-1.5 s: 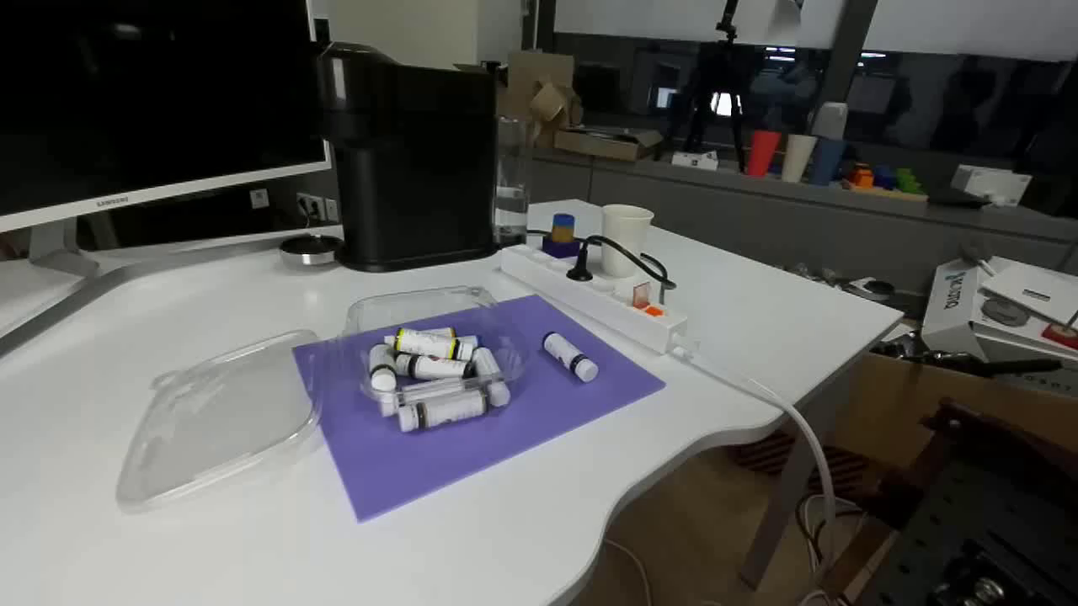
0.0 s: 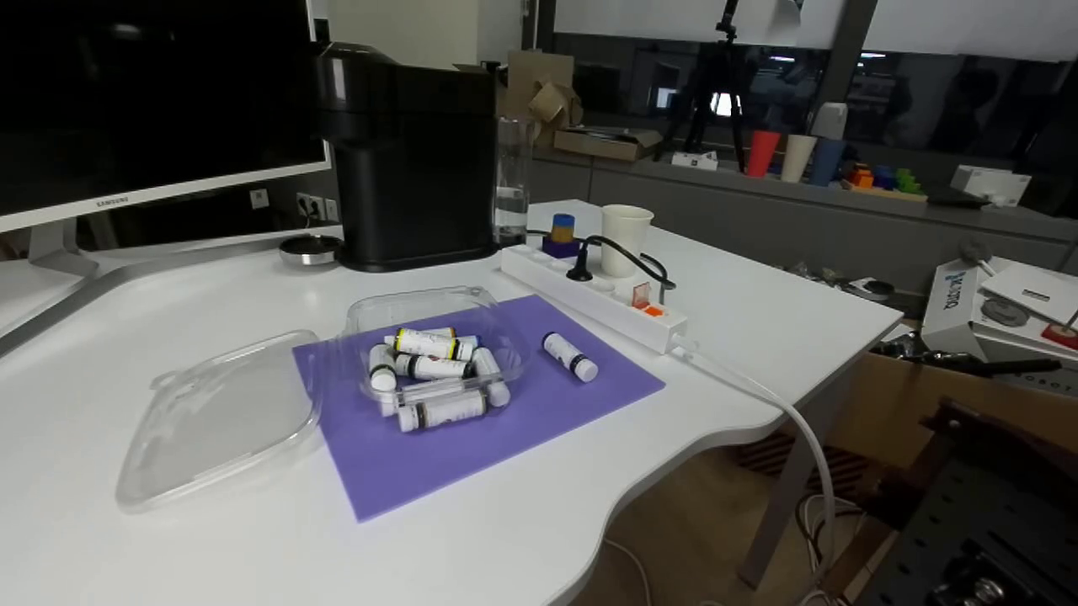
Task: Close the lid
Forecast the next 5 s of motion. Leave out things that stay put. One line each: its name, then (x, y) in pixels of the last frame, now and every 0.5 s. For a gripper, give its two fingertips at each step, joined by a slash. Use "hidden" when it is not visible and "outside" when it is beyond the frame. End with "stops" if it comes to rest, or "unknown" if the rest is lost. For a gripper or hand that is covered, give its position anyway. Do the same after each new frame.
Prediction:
black robot gripper: outside outside (647, 153)/(677, 114) (604, 206)/(630, 150) (499, 311)/(512, 232) (480, 349)/(489, 265) (461, 398)/(469, 313) (425, 447)/(430, 365) (392, 470)/(396, 393) (360, 477)/(363, 404) (313, 488)/(315, 418)

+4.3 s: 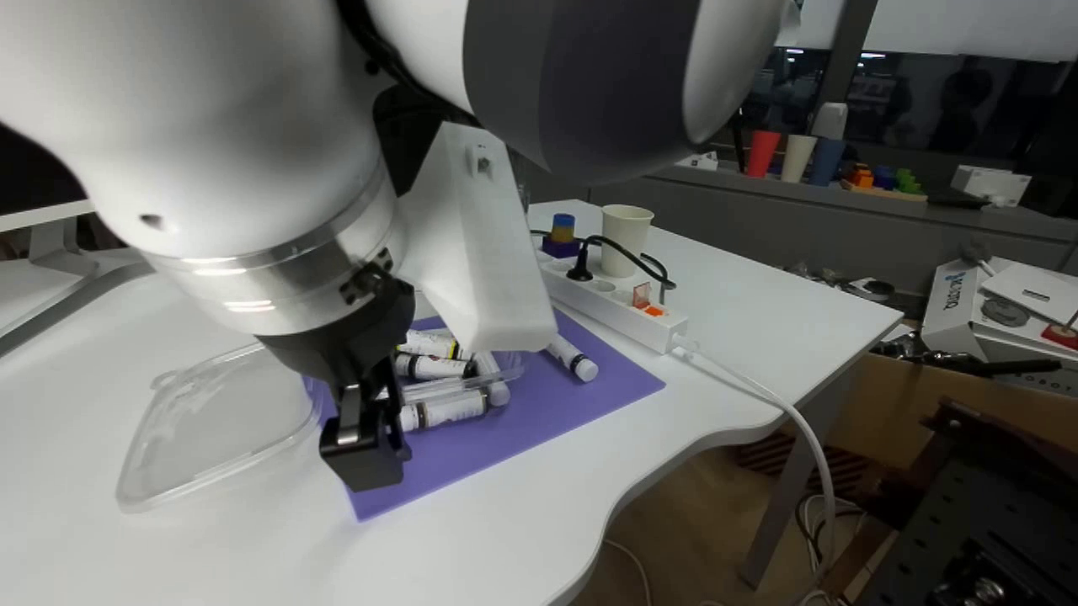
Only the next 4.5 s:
clear plastic container lid: (222, 417) (222, 417) (222, 417) (237, 381) (254, 338) (272, 296) (357, 282) (392, 293) (408, 312) (423, 330)
black robot gripper: (382, 471)/(386, 397) (335, 482)/(338, 411) (288, 493)/(289, 426) (267, 447)/(274, 390) (250, 392)/(263, 347) (234, 337)/(252, 304) (324, 288)/(362, 267) (374, 284)/(429, 264) (406, 296)/(476, 272) (436, 308)/(520, 279)

